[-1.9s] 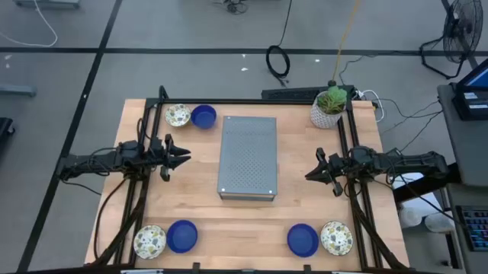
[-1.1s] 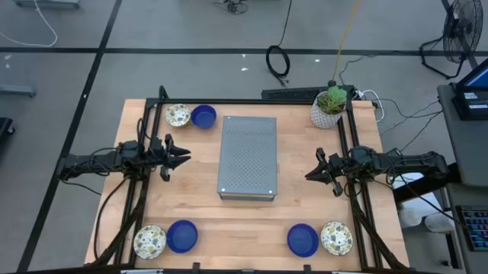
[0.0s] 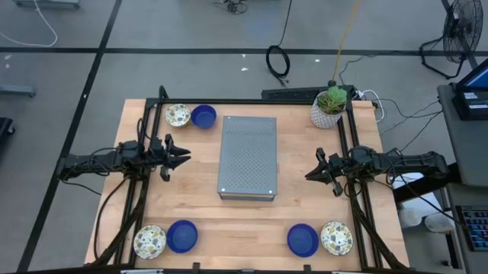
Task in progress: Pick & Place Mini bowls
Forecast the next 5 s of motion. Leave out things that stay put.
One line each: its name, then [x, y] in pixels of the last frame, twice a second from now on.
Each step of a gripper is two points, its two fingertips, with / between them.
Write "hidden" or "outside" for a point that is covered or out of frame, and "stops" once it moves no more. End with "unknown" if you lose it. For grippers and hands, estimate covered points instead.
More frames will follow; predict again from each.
robot's right gripper: [305, 180]/[305, 179] [305, 180]/[305, 179] [305, 180]/[305, 179] [305, 180]/[305, 179] [305, 180]/[305, 179] [305, 180]/[305, 179] [305, 180]/[305, 179] [305, 180]/[305, 179] [305, 180]/[305, 179] [311, 177]/[311, 176] [315, 176]/[312, 171]

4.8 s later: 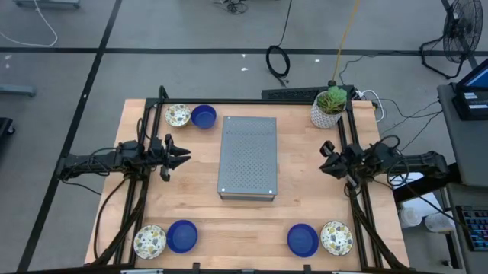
yellow bowl with patterned white interior: [336, 238] [336, 238] [336, 238] [336, 238] [334, 235] [328, 222] [322, 210] [314, 198] [298, 190] [284, 171] [259, 141]
robot's right gripper: [318, 172]/[317, 170] [303, 197]/[300, 188] [328, 221]/[330, 212] [332, 226]/[333, 217] [335, 225]/[336, 218] [339, 210]/[339, 210] [326, 196]/[326, 196] [315, 186]/[315, 186] [297, 180]/[297, 179] [286, 160]/[286, 160] [257, 120]/[257, 120]

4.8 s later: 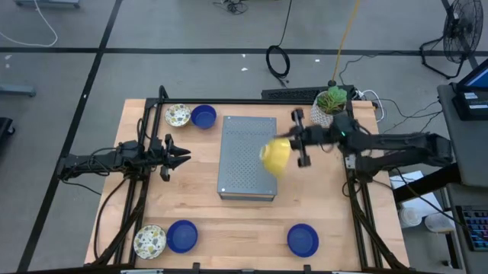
yellow bowl with patterned white interior: [275, 157] [236, 117] [252, 117] [260, 125] [260, 127] [259, 125] [260, 123] [261, 126] stops
robot's right gripper: [275, 137]/[275, 137] [238, 103]/[238, 103] [254, 107]/[254, 107] [267, 118]/[267, 118] [266, 120]/[266, 120] [265, 120]/[266, 119] [271, 122]/[273, 119] [272, 126]/[273, 123] [269, 125]/[272, 121] [269, 121]/[272, 115] [279, 178]/[276, 169]

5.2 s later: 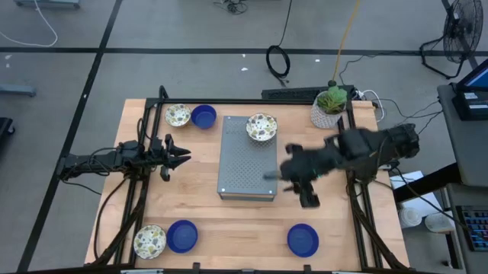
blue plastic bowl: [303, 240] [303, 240] [303, 240] [303, 242] [305, 249] [306, 256] [297, 256] [267, 208] [259, 143] [263, 105] [258, 90]
robot's left gripper: [191, 152]/[191, 157] [191, 152]/[191, 157] [191, 152]/[191, 157] [191, 152]/[191, 157] [191, 152]/[191, 157] [191, 152]/[191, 157] [185, 161]/[182, 166] [187, 174]/[184, 181] [208, 159]/[208, 166] [231, 107]/[235, 112] [199, 79]/[210, 86]
robot's right gripper: [285, 191]/[282, 182] [310, 220]/[309, 211] [309, 218]/[310, 211] [306, 227]/[306, 219] [311, 228]/[312, 224] [307, 234]/[307, 234] [290, 245]/[290, 245] [267, 190]/[267, 190] [269, 127]/[269, 127] [275, 95]/[275, 95] [269, 81]/[269, 81]

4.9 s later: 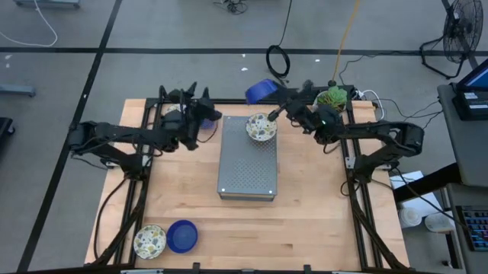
blue plastic bowl: [261, 91] [247, 83] [246, 82] [243, 85] [240, 86] [229, 89] [223, 100] [224, 121] [217, 159] [224, 174] [226, 176]
robot's left gripper: [196, 80]/[207, 86] [226, 83]/[235, 94] [228, 86]/[237, 98] [226, 87]/[236, 98] [223, 84]/[230, 92] [218, 85]/[218, 85] [201, 82]/[201, 82] [216, 106]/[216, 106] [215, 145]/[215, 145] [220, 160]/[220, 160] [222, 164]/[222, 164]
robot's right gripper: [273, 82]/[273, 82] [257, 73]/[257, 73] [258, 71]/[258, 71] [254, 77]/[254, 77] [251, 80]/[251, 80] [246, 92]/[249, 86] [247, 107]/[254, 93] [275, 98]/[283, 86] [293, 108]/[303, 98] [294, 113]/[304, 103] [294, 114]/[304, 104]

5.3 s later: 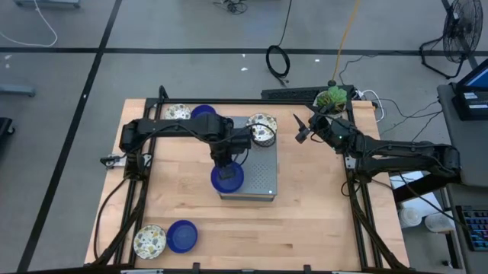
robot's left gripper: [222, 164]/[223, 164] [224, 162]/[225, 165] [216, 146]/[218, 153] [198, 152]/[200, 159] [167, 192]/[174, 195] [155, 224]/[162, 225] [154, 229]/[160, 233] [143, 227]/[149, 230] [150, 224]/[153, 231] [149, 220]/[152, 227] [157, 230]/[159, 237]
robot's right gripper: [294, 114]/[304, 104] [294, 114]/[304, 104] [294, 114]/[304, 104] [294, 114]/[304, 104] [294, 116]/[304, 107] [288, 130]/[294, 121] [285, 140]/[290, 129] [284, 141]/[289, 130] stops

